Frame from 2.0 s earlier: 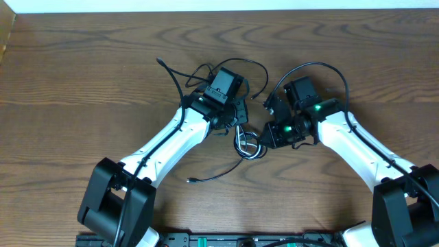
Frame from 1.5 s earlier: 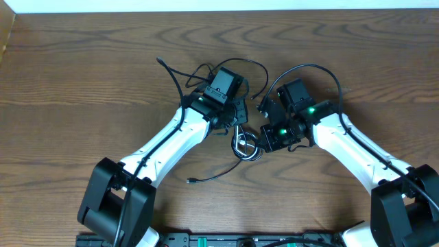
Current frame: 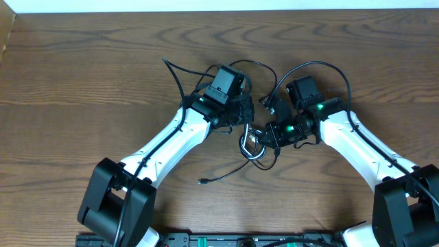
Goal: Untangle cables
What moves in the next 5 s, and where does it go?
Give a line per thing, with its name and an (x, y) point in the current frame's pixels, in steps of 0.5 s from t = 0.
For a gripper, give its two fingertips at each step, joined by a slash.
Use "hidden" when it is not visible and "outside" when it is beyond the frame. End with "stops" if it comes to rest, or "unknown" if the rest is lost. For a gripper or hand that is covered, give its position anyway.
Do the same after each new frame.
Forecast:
white cable: (247, 128) (249, 124) (228, 122) (228, 119) (236, 107) (239, 106) (225, 115) (226, 117) (234, 110) stops
black coiled cable: (232, 123) (234, 119) (217, 119) (214, 116) (224, 108) (227, 107) (213, 115) (213, 116) (222, 109) stops
black USB cable: (250, 110) (252, 108) (236, 103) (233, 101) (240, 97) (243, 98) (231, 100) (230, 100) (237, 97) stops
robot's left gripper: (250, 113)/(251, 112) (253, 107)/(254, 107) (230, 105)/(231, 105) (222, 102)/(223, 102) (235, 89)/(236, 89) (239, 91)/(240, 91) (226, 100)/(227, 100) (217, 100)/(218, 99) (234, 91)/(235, 91) (232, 93)/(233, 92) (226, 100)/(227, 100)
robot's right gripper: (260, 141)/(265, 140) (263, 142)/(263, 142) (271, 143)/(272, 143) (262, 139)/(267, 138) (258, 135)/(260, 135) (256, 129)/(257, 129) (270, 138)/(271, 138) (278, 131)/(282, 131) (257, 135)/(261, 134) (252, 129)/(252, 129) (262, 131)/(262, 131)

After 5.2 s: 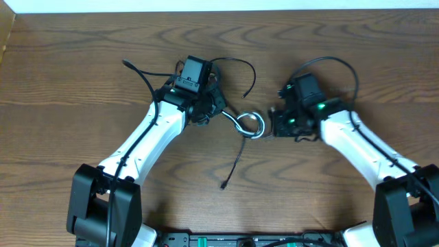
white cable: (235, 113) (225, 120) (241, 116) (250, 117) (252, 115) (246, 115) (246, 112) (254, 104) (257, 101) (257, 100) (258, 95)
black coiled cable: (219, 111) (213, 116) (228, 115) (237, 113) (239, 112) (234, 115) (237, 112) (249, 104) (249, 102) (250, 101) (249, 96)
black USB cable: (239, 97) (230, 103) (246, 106) (254, 106) (257, 105) (256, 106) (257, 105) (264, 101) (265, 99) (266, 99) (266, 95)
robot's left gripper: (219, 104)/(220, 104) (222, 98)/(223, 98) (242, 98)/(243, 98) (255, 97)/(256, 97) (247, 105)/(258, 101) (225, 131)/(236, 128) (223, 127)/(238, 125) (243, 117)/(256, 116) (246, 118)/(259, 116) (255, 108)/(256, 108) (256, 100)/(257, 99)
robot's right gripper: (276, 127)/(276, 127) (288, 126)/(296, 126) (261, 129)/(274, 128) (258, 131)/(265, 129) (259, 129)/(259, 129) (255, 125)/(255, 125) (254, 120)/(254, 120) (263, 112)/(263, 112) (262, 105)/(262, 105) (262, 106)/(262, 106) (264, 115)/(268, 119)

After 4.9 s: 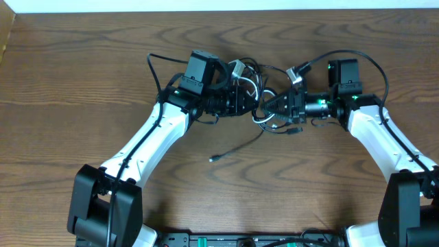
white cable: (259, 96) (255, 90) (255, 90) (255, 88) (255, 87) (260, 90) (269, 91) (283, 105) (278, 105) (269, 102) (265, 104)
black coiled cable: (250, 97) (248, 91) (247, 94) (247, 92) (247, 91) (251, 94) (259, 96) (273, 102) (268, 101) (256, 101) (252, 103)
black USB cable: (266, 95) (266, 91) (266, 91) (266, 90) (267, 89) (271, 91) (276, 91) (291, 100) (288, 100) (279, 98) (274, 98)
robot's left gripper: (256, 103)/(257, 103) (253, 91)/(254, 91) (251, 93)/(252, 93) (252, 91)/(252, 91) (250, 89)/(251, 89) (257, 93)/(258, 93) (270, 88)/(271, 88) (252, 67)/(253, 67) (249, 100)/(260, 95) (254, 118)/(268, 114) (251, 116)/(265, 113)
robot's right gripper: (262, 108)/(265, 112) (286, 128)/(291, 130) (269, 112)/(275, 114) (265, 111)/(270, 116) (264, 113)/(270, 120) (266, 103)/(274, 114) (270, 109)/(270, 109) (296, 127)/(296, 127) (288, 123)/(288, 123) (272, 113)/(272, 113) (267, 110)/(267, 110)

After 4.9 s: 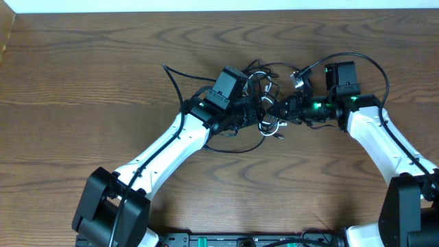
white cable: (265, 103) (265, 108) (266, 112) (270, 117) (271, 117) (268, 115) (265, 113) (264, 113) (264, 113) (263, 113) (261, 115)
black coiled cable: (252, 103) (251, 106) (252, 108) (251, 108) (251, 108) (249, 107) (246, 106) (246, 106) (246, 107) (246, 107) (241, 111)
robot's left gripper: (251, 116)/(265, 113) (257, 114)/(259, 114) (246, 94)/(247, 94) (224, 95)/(237, 87) (257, 121)/(268, 119) (257, 129)/(268, 124) (255, 127)/(264, 121) (250, 124)/(258, 116) (255, 125)/(257, 124) (251, 121)/(251, 120) (243, 116)/(244, 115)
robot's right gripper: (268, 111)/(268, 111) (266, 111)/(266, 111) (284, 124)/(284, 124) (292, 126)/(292, 126) (283, 120)/(283, 120) (273, 112)/(273, 112) (269, 111)/(269, 111) (268, 111)/(268, 111) (268, 111)/(268, 111) (268, 112)/(268, 112) (276, 121)/(276, 121)

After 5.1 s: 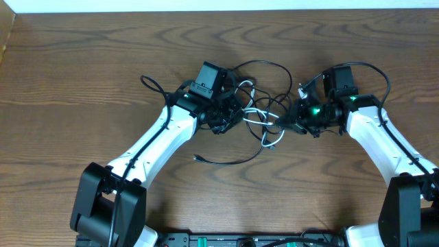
white cable: (261, 116) (268, 124) (268, 121) (264, 116) (262, 114) (259, 113) (250, 113) (235, 113) (238, 118) (240, 121) (240, 123)
black coiled cable: (240, 112) (236, 117) (239, 114) (234, 115) (233, 113) (231, 112) (226, 111) (223, 112) stops
black USB cable: (265, 99) (268, 106) (265, 106) (258, 100) (256, 99) (255, 98) (256, 100) (261, 107) stops
robot's left gripper: (243, 116)/(244, 115) (240, 105)/(241, 104) (220, 123)/(230, 120) (247, 133)/(260, 133) (256, 128)/(268, 129) (263, 126)/(265, 126) (228, 119)/(229, 119) (197, 110)/(198, 109) (195, 114)/(196, 114) (176, 120)/(188, 118) (175, 120)/(188, 118)
robot's right gripper: (279, 124)/(279, 124) (295, 131)/(295, 131) (298, 128)/(298, 128) (278, 118)/(278, 118) (268, 110)/(268, 110) (265, 109)/(265, 109) (272, 109)/(272, 109) (290, 118)/(302, 123) (266, 128)/(282, 125) (273, 123)/(299, 118) (257, 137)/(276, 133)

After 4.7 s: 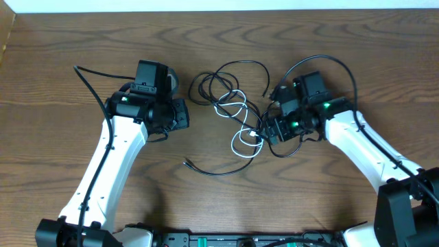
robot's right gripper: (259, 134)/(281, 124) (261, 136)/(276, 139) (258, 143)/(271, 147) (255, 149)/(261, 152) (250, 141)/(258, 145) (249, 140)/(257, 144) (255, 135)/(256, 136) (243, 123)/(243, 123) (317, 36)/(317, 36) (290, 100)/(299, 102) (245, 122)/(264, 132)

